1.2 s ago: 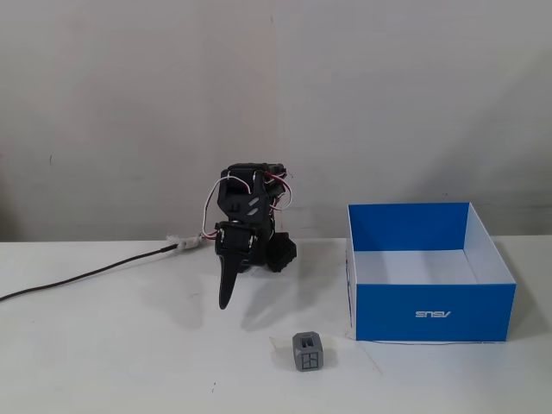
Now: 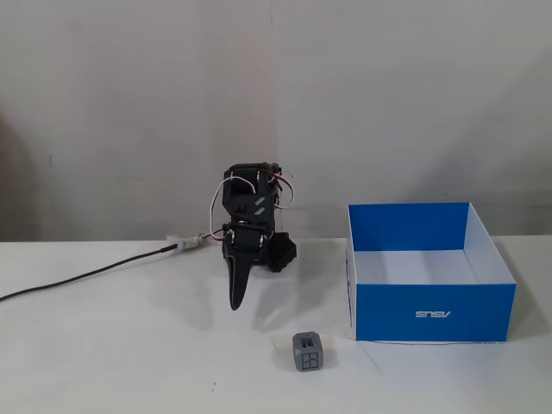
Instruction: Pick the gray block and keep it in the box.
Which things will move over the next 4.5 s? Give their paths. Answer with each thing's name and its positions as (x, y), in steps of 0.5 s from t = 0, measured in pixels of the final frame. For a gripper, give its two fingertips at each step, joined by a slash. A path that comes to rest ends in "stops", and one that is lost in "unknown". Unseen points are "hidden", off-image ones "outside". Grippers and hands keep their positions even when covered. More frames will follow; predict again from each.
gray block: (308, 351) (308, 351) (308, 351) (308, 351) (307, 351) (321, 328) (344, 289) (367, 250) stops
gripper: (243, 313)/(243, 313) (260, 249)/(260, 249) (301, 273)/(300, 280) (317, 327)/(318, 359) (318, 350)/(319, 376) (314, 324)/(313, 337) (378, 213)/(388, 213) (377, 210)/(423, 213) (322, 253)/(322, 253) (250, 290)/(250, 290)

